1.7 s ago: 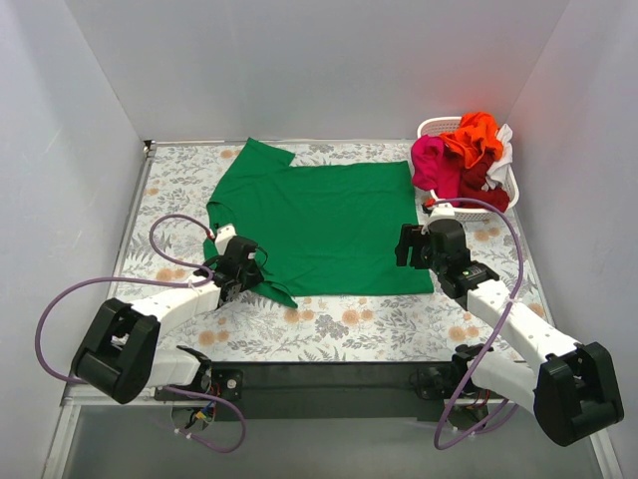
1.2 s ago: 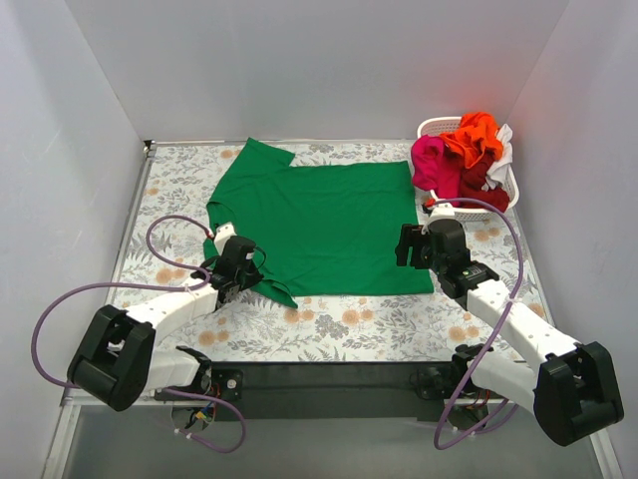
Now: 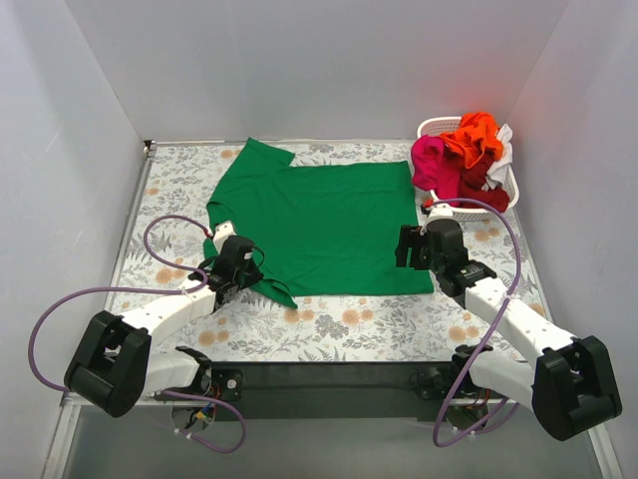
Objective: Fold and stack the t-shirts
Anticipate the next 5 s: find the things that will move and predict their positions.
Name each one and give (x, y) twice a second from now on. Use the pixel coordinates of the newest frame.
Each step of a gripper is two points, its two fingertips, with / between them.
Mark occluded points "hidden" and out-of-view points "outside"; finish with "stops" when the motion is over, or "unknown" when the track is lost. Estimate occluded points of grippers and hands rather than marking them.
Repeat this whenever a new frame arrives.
robot's left gripper: (252, 273)/(260, 270) (254, 272)/(258, 270) (252, 263)/(256, 261) (248, 256)/(251, 254) (245, 253)/(249, 251) (243, 256)/(252, 252) (244, 269)/(259, 259) (232, 286)/(255, 269) (233, 257)/(259, 241) (233, 251)/(257, 240) (239, 249)/(251, 244)
robot's right gripper: (397, 250)/(422, 250) (397, 251)/(422, 250) (397, 251)/(422, 250) (401, 254)/(426, 253) (402, 256)/(427, 256) (402, 256)/(427, 256) (401, 257)/(426, 257) (378, 259)/(401, 256) (364, 261)/(387, 256) (369, 257)/(393, 252) (370, 259)/(394, 253)

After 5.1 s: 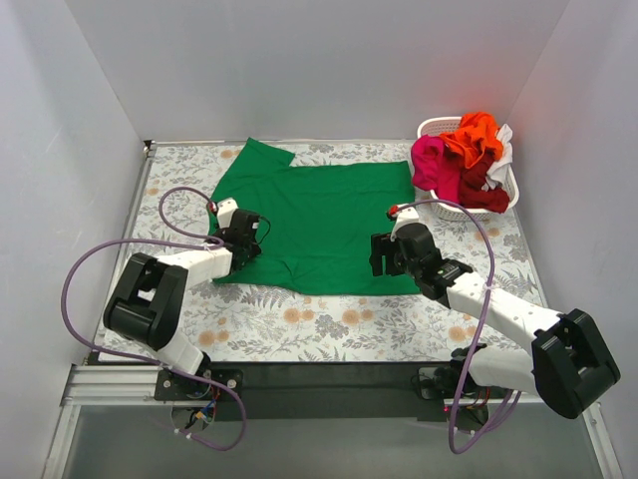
green t-shirt: (316, 225) (316, 225) (316, 225) (317, 225) (317, 225) (318, 225) (318, 227) (317, 217) (316, 211) (316, 206) (316, 206)
robot's left gripper: (240, 251)/(250, 246) (242, 249)/(246, 248) (239, 229)/(242, 227) (236, 232)/(239, 230) (235, 235)/(238, 233) (233, 237)/(237, 235) (233, 242)/(237, 240) (235, 217)/(239, 215) (243, 191)/(247, 190) (249, 166)/(253, 166) (256, 163)/(260, 163)
robot's right gripper: (370, 259)/(394, 254) (371, 258)/(395, 253) (384, 259)/(409, 255) (414, 266)/(441, 267) (413, 281)/(438, 284) (422, 286)/(425, 286) (423, 288)/(426, 289) (416, 249)/(419, 249) (412, 230)/(415, 230) (413, 216)/(416, 216) (413, 219)/(416, 219)

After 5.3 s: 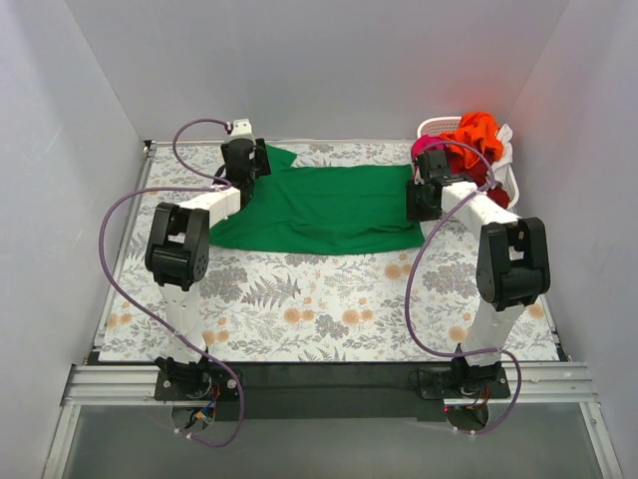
green t-shirt: (316, 206) (316, 206) (316, 206) (315, 207) (310, 212) (310, 216) (310, 220) stops
robot's left gripper: (241, 163)/(261, 160) (233, 177)/(263, 166) (251, 228)/(278, 215) (249, 231)/(275, 217) (243, 241)/(269, 226) (236, 250)/(263, 234) (238, 237)/(266, 223) (244, 240)/(273, 229) (245, 245)/(273, 234) (245, 249)/(274, 238) (245, 250)/(274, 239)
robot's right gripper: (409, 219)/(420, 219) (402, 213)/(426, 213) (393, 240)/(415, 239) (390, 238)/(412, 238) (391, 246)/(412, 245) (392, 266)/(413, 265) (393, 226)/(416, 225) (388, 226)/(407, 223) (387, 238)/(403, 235) (392, 240)/(404, 237) (399, 244)/(412, 241)

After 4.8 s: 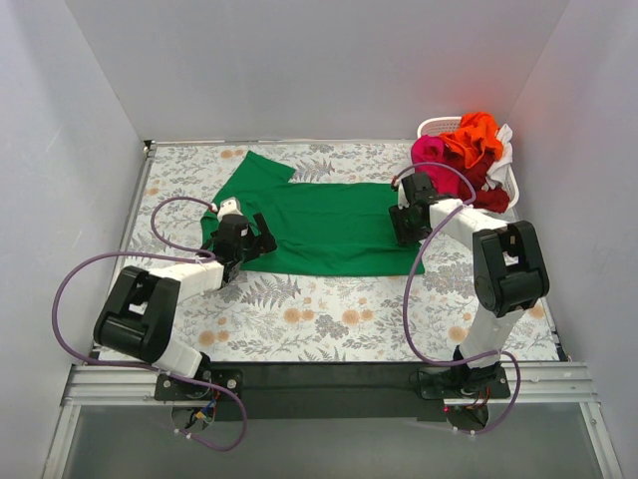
robot's left gripper: (245, 249)/(274, 238) (245, 250)/(274, 239) (244, 250)/(273, 239) (243, 246)/(272, 235) (241, 246)/(271, 234) (240, 248)/(270, 236) (238, 198)/(268, 184) (254, 208)/(280, 201) (258, 210)/(276, 207) (263, 213)/(268, 212) (242, 224)/(250, 221)
robot's right gripper: (400, 243)/(413, 240) (397, 244)/(404, 241) (400, 243)/(403, 242) (406, 230)/(409, 229) (407, 225)/(410, 224) (401, 220)/(412, 218) (394, 238)/(408, 236) stops

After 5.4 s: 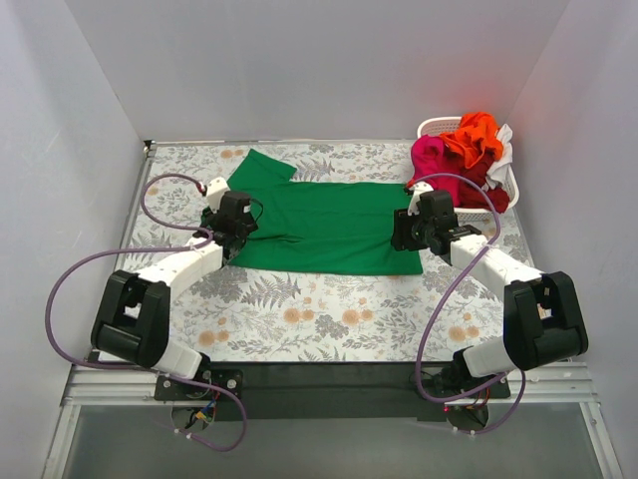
green t-shirt: (311, 223) (311, 223) (311, 223) (311, 223) (311, 223) (311, 223) (311, 223) (311, 223) (308, 224) (303, 228) (300, 230)
robot's left gripper: (229, 227)/(246, 219) (231, 221)/(255, 211) (247, 221)/(273, 216) (256, 219)/(269, 218) (261, 218)/(265, 217) (270, 200)/(274, 200) (268, 198)/(272, 198) (246, 196)/(260, 193) (287, 209)/(301, 208) (256, 241)/(272, 238) (251, 233)/(267, 229)
robot's right gripper: (392, 241)/(406, 239) (391, 241)/(405, 239) (389, 245)/(404, 243) (389, 245)/(403, 243) (389, 246)/(403, 243) (388, 247)/(402, 245) (387, 251)/(401, 248) (385, 251)/(399, 248) stops

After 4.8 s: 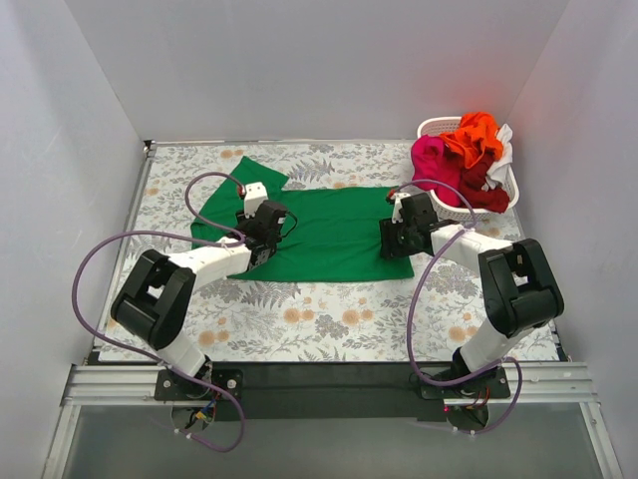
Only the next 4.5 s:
robot's left gripper: (252, 233)/(268, 229) (245, 237)/(260, 233) (240, 239)/(251, 235) (243, 237)/(255, 234) (248, 233)/(251, 232) (264, 205)/(268, 204) (265, 199)/(290, 195) (213, 208)/(236, 198) (225, 221)/(241, 215) (232, 226)/(236, 225)

